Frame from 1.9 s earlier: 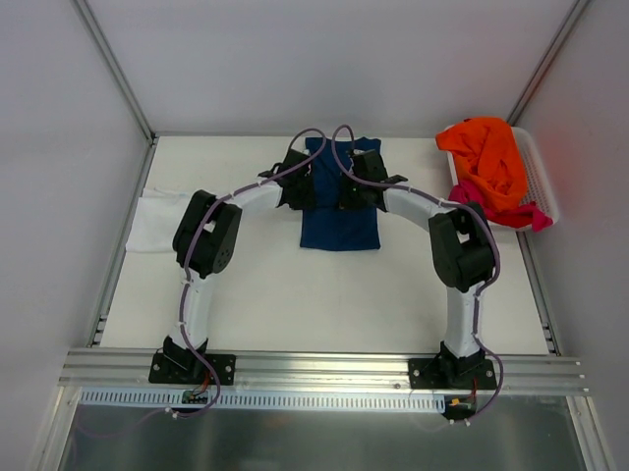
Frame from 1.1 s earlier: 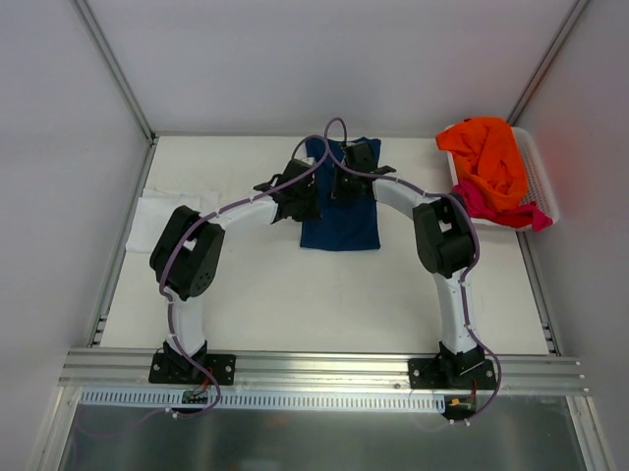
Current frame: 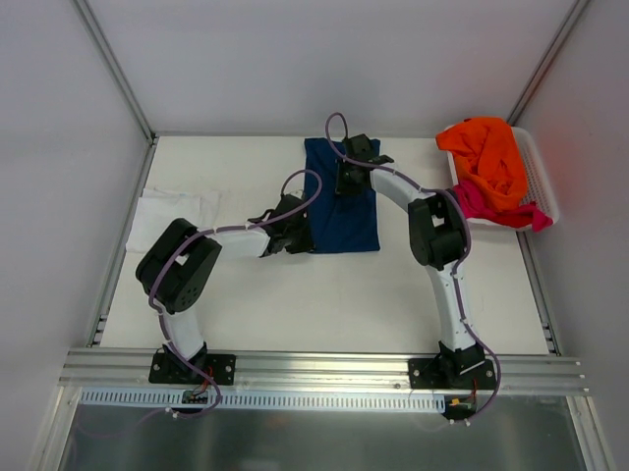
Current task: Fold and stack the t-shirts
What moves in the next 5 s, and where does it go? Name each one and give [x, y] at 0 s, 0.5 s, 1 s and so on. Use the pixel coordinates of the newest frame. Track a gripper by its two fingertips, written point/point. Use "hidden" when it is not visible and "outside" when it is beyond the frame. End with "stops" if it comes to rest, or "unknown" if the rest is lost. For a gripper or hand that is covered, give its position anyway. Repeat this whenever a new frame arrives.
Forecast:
blue t-shirt with cartoon print: [342, 196] [339, 202] [336, 205] [336, 205] [336, 205] [336, 205] [336, 205] [336, 205] [335, 207] [334, 209] [332, 217]
robot's left gripper: [314, 249]/[315, 249] [310, 255]/[310, 255] [293, 191]/[327, 191] [282, 239]/[311, 240] [281, 234]/[305, 232] [290, 243]/[310, 239] [291, 244]/[311, 240] [294, 246]/[312, 242] [301, 252]/[305, 251] [302, 256]/[303, 255] [295, 262]/[296, 262]
robot's right gripper: [338, 195]/[338, 195] [344, 178]/[349, 178] [358, 139]/[387, 139] [362, 242]/[387, 249] [361, 239]/[384, 248] [363, 252]/[385, 263] [355, 240]/[373, 251] [350, 240]/[368, 251] [336, 242]/[354, 250] [353, 254]/[357, 256] [361, 263]/[362, 263]

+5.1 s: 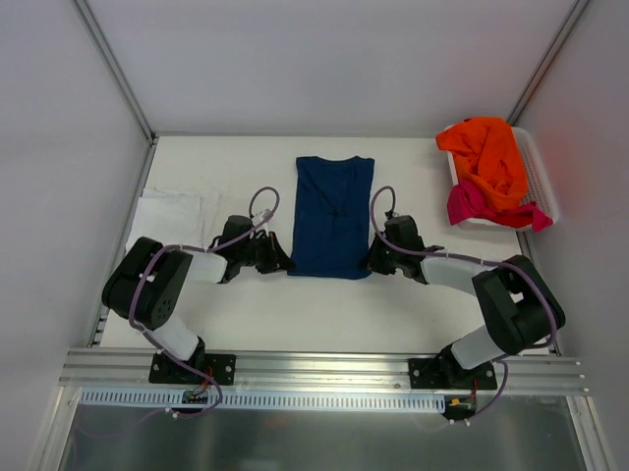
blue t-shirt with cartoon print: [332, 218] [334, 239] [337, 252] [341, 236] [344, 227] [345, 221] stops
robot's left gripper: [295, 265]/[295, 265] [294, 289]/[295, 289] [287, 291]/[288, 291] [303, 252]/[304, 252] [312, 215]/[313, 215] [311, 206]/[312, 206] [300, 190]/[326, 188] [329, 206]/[329, 206] [338, 241]/[339, 241] [335, 249]/[336, 249] [336, 250]/[336, 250]
robot's right gripper: [361, 265]/[361, 265] [363, 295]/[364, 295] [365, 296]/[366, 296] [371, 259]/[372, 259] [378, 226]/[379, 226] [373, 209]/[374, 209] [360, 179]/[387, 181] [374, 190]/[374, 190] [358, 225]/[358, 225] [350, 214]/[350, 214] [353, 173]/[353, 173]

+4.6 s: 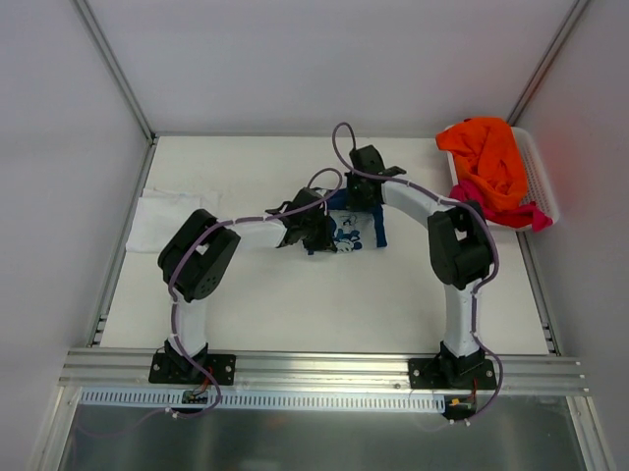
robot's left gripper: [335, 250]/[336, 250] [336, 250]/[336, 250] [339, 226]/[341, 226] [336, 195]/[336, 195] [326, 206]/[326, 206] [316, 206]/[316, 206] [307, 196]/[310, 196] [283, 219]/[310, 214] [295, 234]/[315, 228] [298, 228]/[318, 222] [305, 225]/[322, 218]
robot's right gripper: [349, 208]/[349, 208] [356, 173]/[356, 173] [367, 194]/[367, 194] [363, 186]/[363, 186] [363, 192]/[363, 192] [387, 194]/[387, 194] [390, 197]/[394, 198] [386, 204]/[410, 208] [387, 219]/[411, 224] [386, 224]/[410, 229] [386, 224]/[411, 230]

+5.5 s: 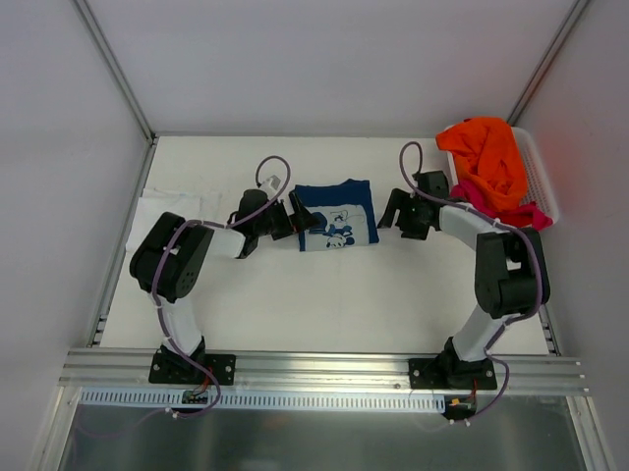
blue t-shirt with cartoon print: [335, 216] [335, 216] [335, 216] [336, 216] [336, 218] [337, 221] [338, 222] [338, 223] [342, 224] [319, 232] [277, 228]
robot's left gripper: [297, 228]/[318, 221] [286, 227]/[310, 219] [291, 223]/[315, 216] [305, 223]/[328, 216] [309, 224]/[331, 218] [316, 224]/[329, 219] [323, 224]/[336, 220] [326, 225]/[339, 220] [340, 228]/[342, 227] [310, 236]/[312, 236] [259, 232]/[262, 232]
robot's right gripper: [379, 225]/[401, 234] [382, 202]/[400, 214] [367, 199]/[383, 210] [347, 206]/[364, 215] [340, 210]/[356, 218] [338, 216]/[356, 223] [337, 216]/[355, 224] [337, 216]/[354, 224] [336, 216]/[353, 224] [340, 226]/[358, 233] [343, 232]/[362, 238]

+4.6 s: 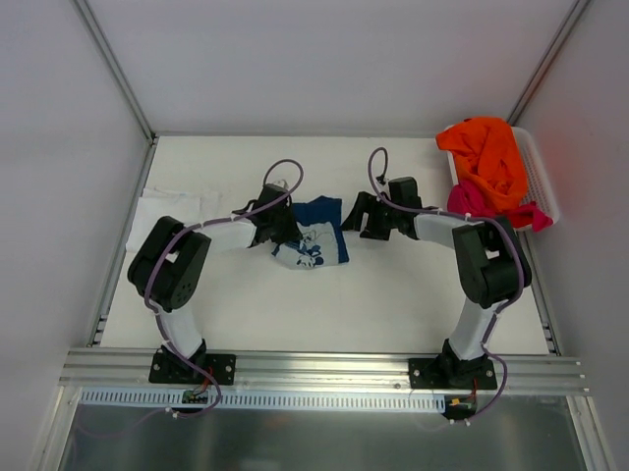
blue t-shirt with cartoon print: [313, 234] [269, 227] [225, 210] [205, 215] [191, 218] [183, 219] [172, 213] [164, 218] [156, 235] stops
folded white t-shirt: [172, 221] [172, 221] [172, 221] [170, 222] [166, 226] [164, 228] [162, 230] [160, 231] [155, 236] stops
robot's left gripper: [297, 237]/[300, 236] [251, 228]/[254, 227] [211, 202]/[214, 202] [185, 205]/[188, 204] [178, 212]/[181, 211] [173, 213]/[176, 212] [161, 205]/[164, 204] [150, 214]/[152, 213] [112, 239]/[143, 219] [118, 204]/[143, 184] [247, 211]/[280, 205]
robot's right gripper: [341, 228]/[360, 235] [343, 232]/[363, 238] [342, 233]/[361, 239] [342, 236]/[361, 241] [342, 238]/[361, 244] [343, 239]/[362, 244] [343, 239]/[361, 244] [342, 240]/[361, 245] [342, 240]/[360, 245] [338, 242]/[356, 246] [342, 247]/[367, 250]

